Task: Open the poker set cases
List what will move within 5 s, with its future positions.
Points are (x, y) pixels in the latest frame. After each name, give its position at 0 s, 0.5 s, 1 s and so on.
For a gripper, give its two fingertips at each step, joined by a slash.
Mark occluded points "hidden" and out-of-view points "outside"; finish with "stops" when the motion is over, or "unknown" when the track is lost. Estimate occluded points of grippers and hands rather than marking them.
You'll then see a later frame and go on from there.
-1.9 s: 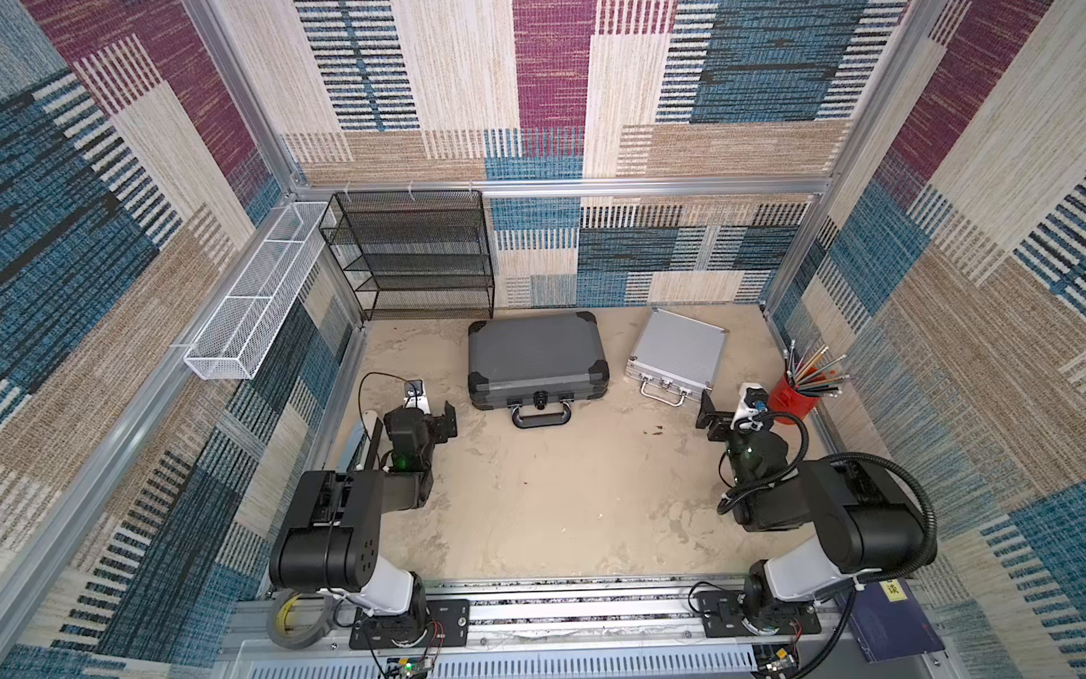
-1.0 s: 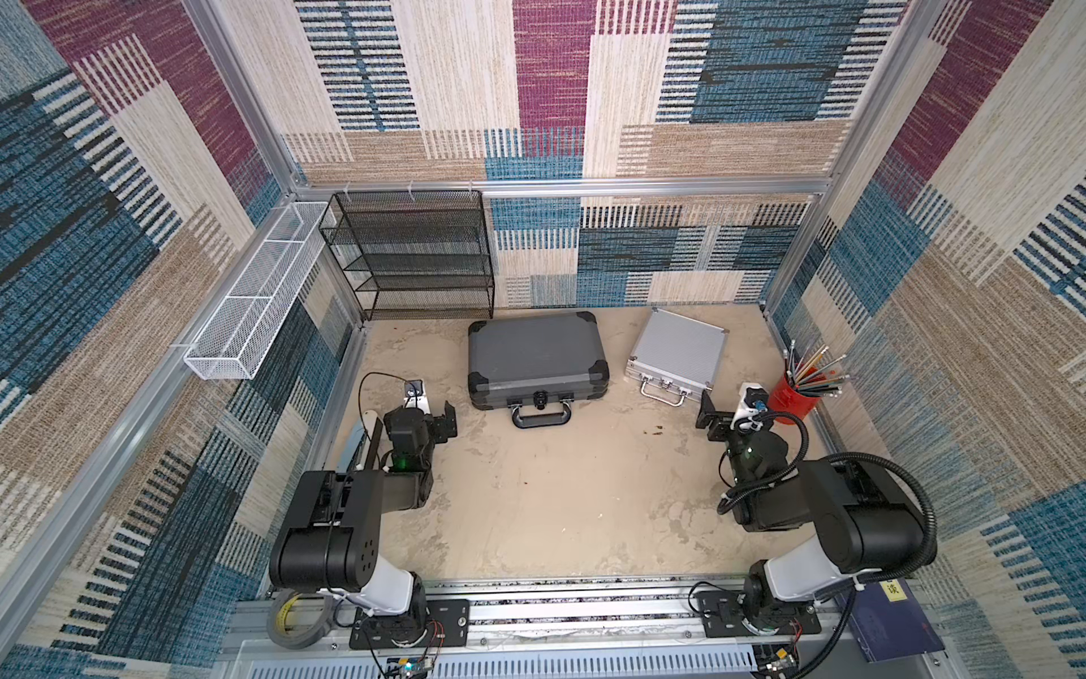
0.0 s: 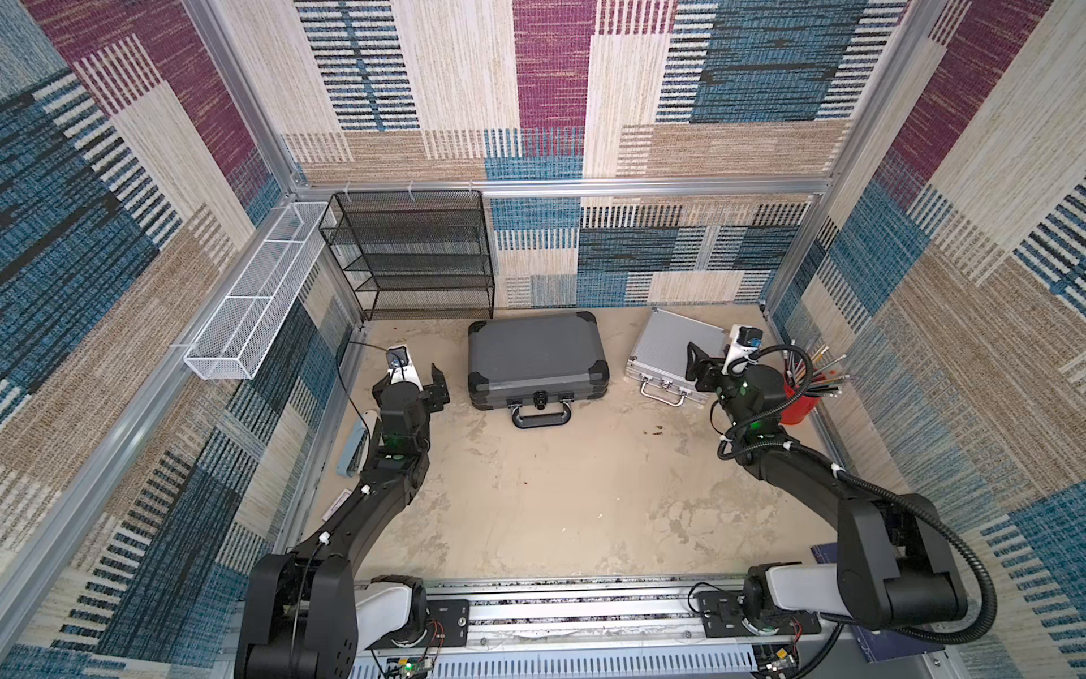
robot's left gripper: (392, 376)/(432, 368) (453, 389)/(483, 381) (492, 405)/(520, 405) (495, 409)/(522, 411) (494, 409)/(521, 412) (492, 409)/(518, 412) (512, 415)/(537, 425) (523, 416)/(542, 439) (523, 398)/(537, 422) (527, 403)/(535, 417) (531, 397)/(536, 407)
robot's right gripper: (692, 345)/(726, 348) (624, 374)/(646, 374) (584, 407)/(598, 406) (572, 414)/(586, 415) (561, 410)/(575, 412) (555, 411)/(565, 412) (562, 405)/(566, 406) (561, 402)/(565, 404) (561, 399)/(564, 402) (561, 399)/(564, 402) (563, 404)/(570, 412)

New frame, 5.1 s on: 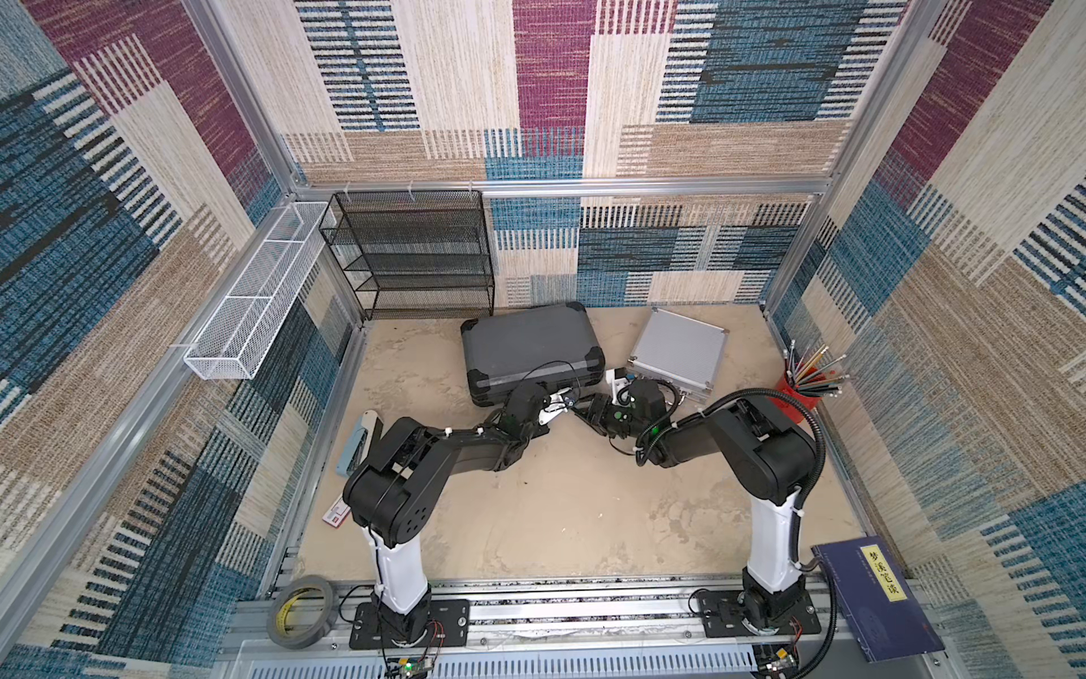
robot's left gripper: (532, 396)/(537, 405) (537, 393)/(541, 401) (553, 387)/(556, 394) (559, 382)/(563, 388) (562, 379)/(566, 384) stops
robot's right gripper: (569, 404)/(576, 411) (584, 408)/(591, 416) (586, 410)/(594, 419) (587, 399)/(590, 409) (579, 384)/(579, 396) (570, 392)/(573, 404) (570, 389)/(573, 401) (567, 387)/(570, 397) stops

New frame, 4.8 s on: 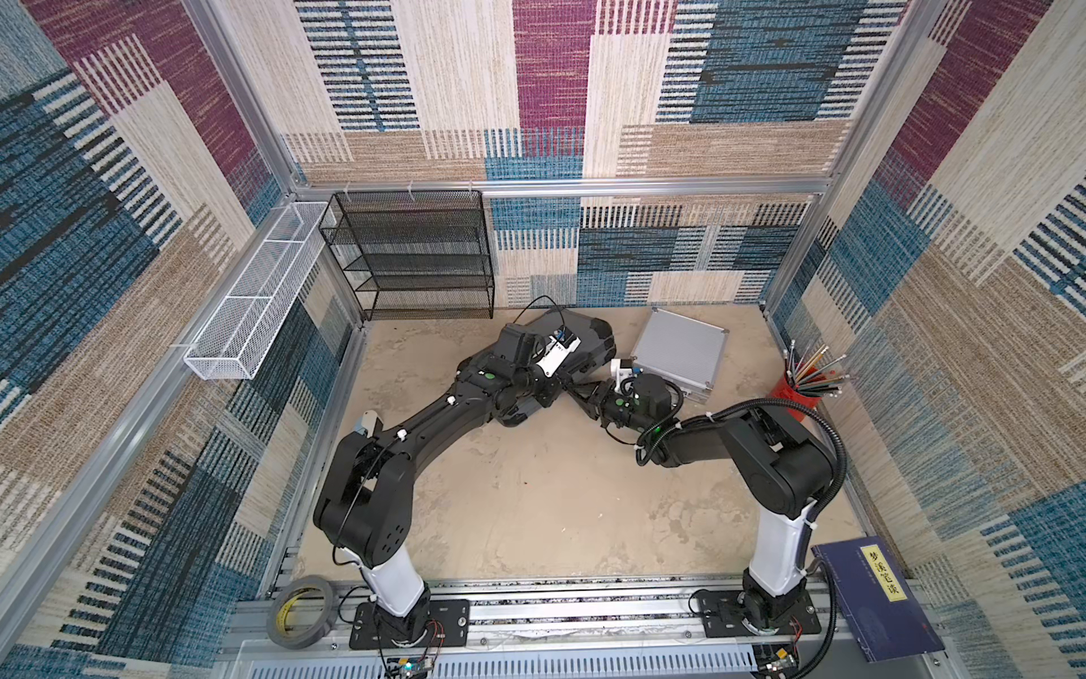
robot's left gripper: (566, 374)/(571, 378) (566, 376)/(571, 381) (568, 378)/(573, 383) (567, 379)/(573, 384) (568, 380)/(573, 385) (569, 382)/(574, 387) (568, 392)/(573, 397) (558, 413)/(562, 419) (566, 421)/(570, 427) (567, 427)/(571, 433) (573, 430)/(576, 437)
robot's right gripper: (569, 387)/(570, 390) (571, 387)/(572, 390) (573, 389)/(574, 391) (572, 389)/(573, 391) (573, 390)/(575, 393) (576, 388)/(579, 393) (598, 398)/(602, 404) (614, 402)/(621, 408) (613, 406)/(622, 412) (615, 412)/(628, 419) (619, 418)/(633, 427)

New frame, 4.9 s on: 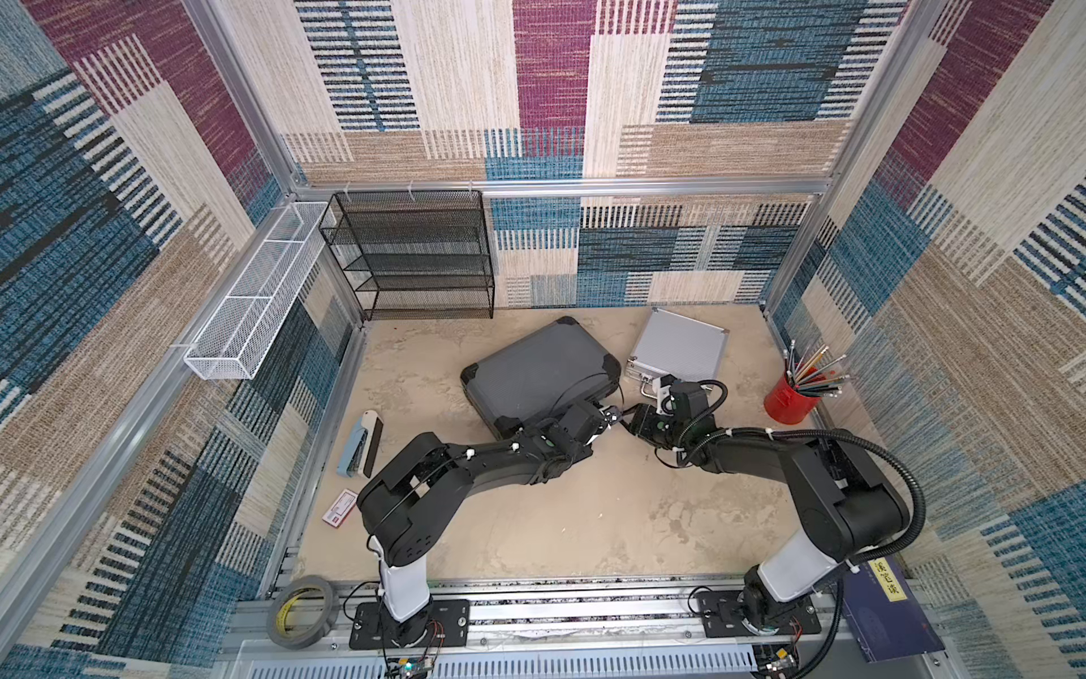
robot's left gripper: (573, 429)/(576, 436) (573, 432)/(576, 440) (575, 440)/(580, 452) (582, 441)/(592, 462) (578, 446)/(591, 474) (523, 396)/(555, 409) (486, 418)/(514, 405) (486, 430)/(511, 413) (483, 408)/(503, 392) (473, 385)/(492, 370) (459, 368)/(480, 355)
robot's right gripper: (618, 417)/(632, 424) (624, 421)/(638, 430) (625, 423)/(639, 432) (625, 423)/(640, 432) (623, 415)/(638, 423) (616, 363)/(642, 366) (602, 334)/(628, 332) (594, 355)/(613, 352) (591, 363)/(608, 361) (586, 357)/(602, 359) (574, 359)/(590, 362)

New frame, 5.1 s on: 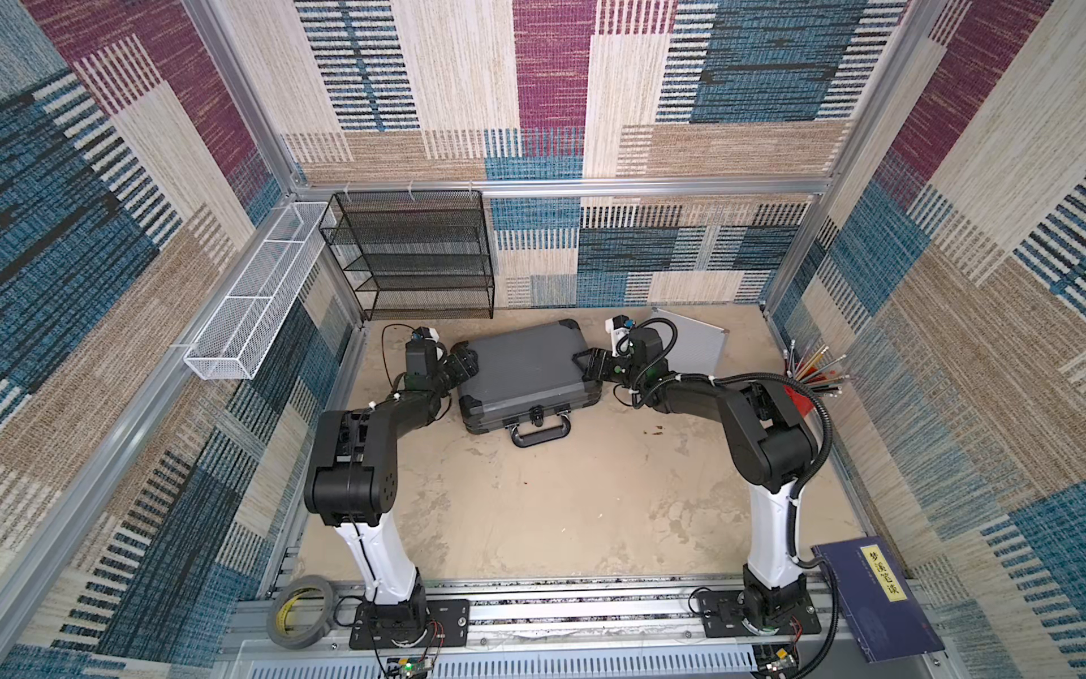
robot's left gripper: (457, 368)/(478, 355) (450, 358)/(476, 347) (490, 372)/(514, 369) (500, 386)/(513, 385) stops
robot's right gripper: (571, 360)/(588, 363) (566, 362)/(586, 364) (573, 364)/(597, 364) (565, 383)/(585, 379) (537, 411)/(556, 403) (527, 424)/(546, 416) (522, 422)/(541, 414) (521, 424)/(539, 417) (522, 427)/(542, 417) (518, 432)/(537, 420) (516, 427)/(535, 410)

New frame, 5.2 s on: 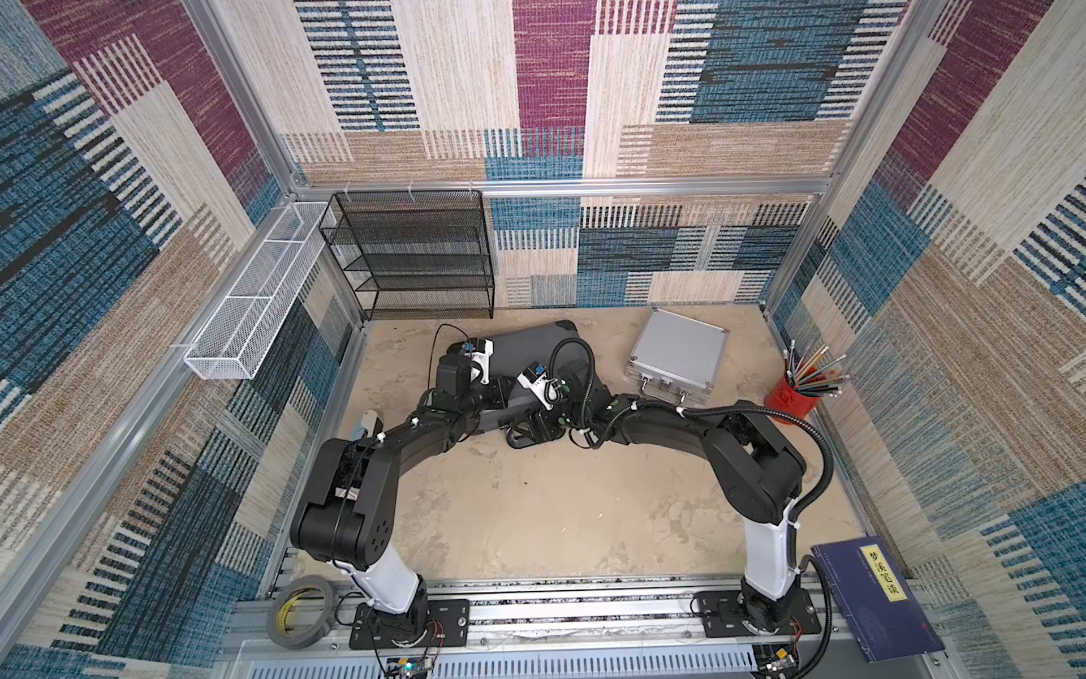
robot's left gripper: (509, 385)/(515, 385) (508, 385)/(515, 385) (501, 390)/(508, 389) (473, 384)/(483, 383) (440, 392)/(451, 388) (437, 403)/(446, 398) stops
robot's right gripper: (514, 425)/(532, 408) (531, 413)/(551, 399) (569, 383)/(590, 377) (587, 376)/(607, 374) (589, 384)/(611, 386) (585, 383)/(602, 390) (581, 383)/(595, 392) (581, 384)/(594, 395) (581, 385)/(594, 396) (580, 384)/(593, 394) (578, 372)/(590, 382)

